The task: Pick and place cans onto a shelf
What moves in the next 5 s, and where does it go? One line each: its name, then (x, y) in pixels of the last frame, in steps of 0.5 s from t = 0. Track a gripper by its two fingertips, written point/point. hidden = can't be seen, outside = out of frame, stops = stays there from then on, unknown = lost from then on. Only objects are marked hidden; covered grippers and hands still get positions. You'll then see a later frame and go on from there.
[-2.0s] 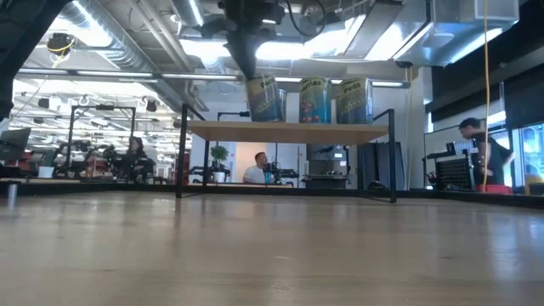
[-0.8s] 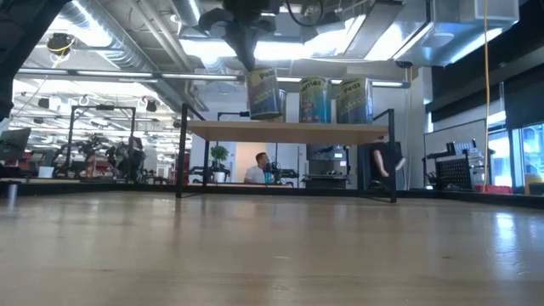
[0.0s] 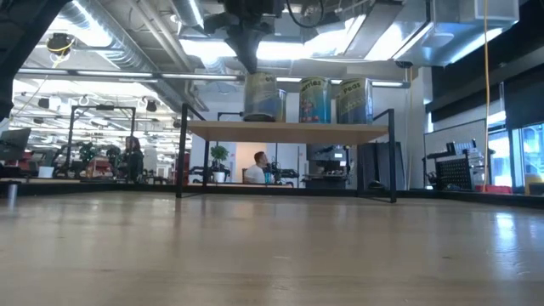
robot's left gripper: (254, 71)/(253, 71) (252, 71)/(251, 71) (242, 79)/(242, 79) (245, 91)/(245, 91) (242, 87)/(242, 87) (212, 21)/(212, 21) outside outside outside outside outside

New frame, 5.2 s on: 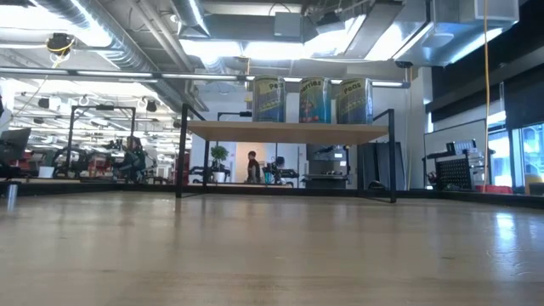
pineapple can: hidden hidden hidden hidden hidden (474, 17) (391, 72) (328, 121) (307, 152) (313, 165) (316, 169)
robot's right gripper: outside outside outside outside outside outside (401, 38)/(401, 38) (330, 82)/(330, 82) (326, 123)/(326, 123) (321, 124)/(323, 127) (310, 98)/(311, 100)

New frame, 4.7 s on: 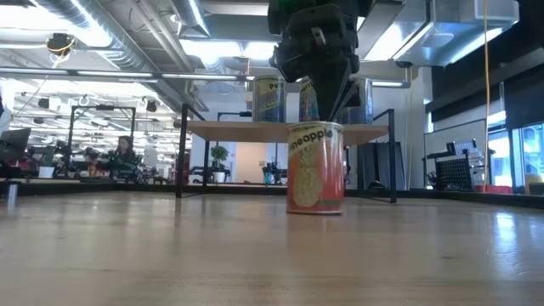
pineapple can: (315, 168) (317, 169) (317, 169) (317, 169) (317, 169) (317, 169) (322, 169) (317, 169) (295, 107) (264, 38) (240, 38)
robot's left gripper: outside outside outside (273, 16)/(264, 15) (308, 90)/(298, 90) (314, 112)/(305, 113) (311, 131)/(302, 131) (307, 137)/(306, 137) (289, 67)/(289, 67) (250, 3)/(250, 3) (234, 1)/(234, 1)
robot's right gripper: (321, 123)/(323, 126) (300, 56)/(300, 58) outside outside outside stops

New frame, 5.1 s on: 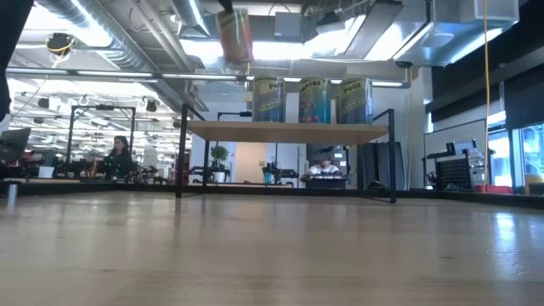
pineapple can: (235, 37) (226, 76) (232, 101) (233, 104) stops
robot's left gripper: (231, 10)/(231, 10) (224, 53)/(224, 53) (232, 80)/(232, 80) (233, 86)/(233, 86) (229, 93)/(229, 93) (233, 94)/(232, 94) (235, 91)/(234, 91) (241, 75)/(240, 75) (229, 2)/outside outside outside

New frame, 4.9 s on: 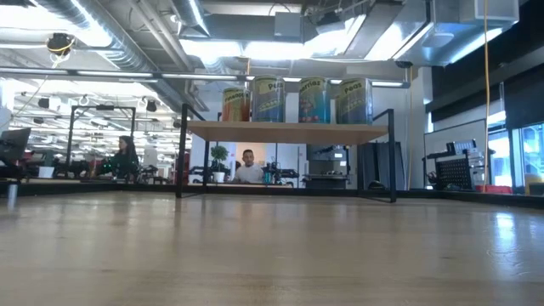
blue cherries can: hidden hidden hidden hidden hidden hidden hidden (178, 13) (200, 36) (212, 70) (213, 94)
robot's left gripper: outside outside outside outside outside outside outside outside (191, 10)/(191, 10) (205, 64)/(205, 64) (209, 83)/(209, 83)

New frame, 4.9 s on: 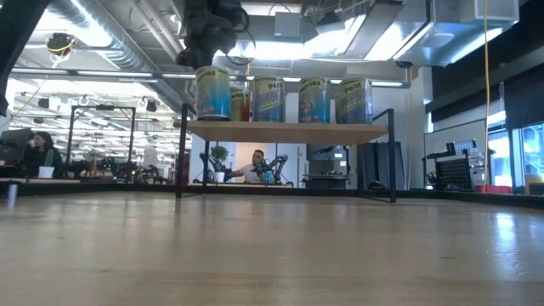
blue cherries can: (212, 94) (214, 94) (215, 95) (215, 95) (215, 95) (215, 95) (215, 95) (218, 96) (222, 96) stops
robot's left gripper: (206, 82)/(206, 82) (210, 83)/(211, 83) (215, 73)/(217, 72) (225, 41)/(225, 40) (191, 50)/(191, 50) (176, 76)/(176, 76) (189, 78)/(189, 78) (201, 87)/(201, 87) (204, 88)/(204, 88) (194, 27)/(194, 27) outside

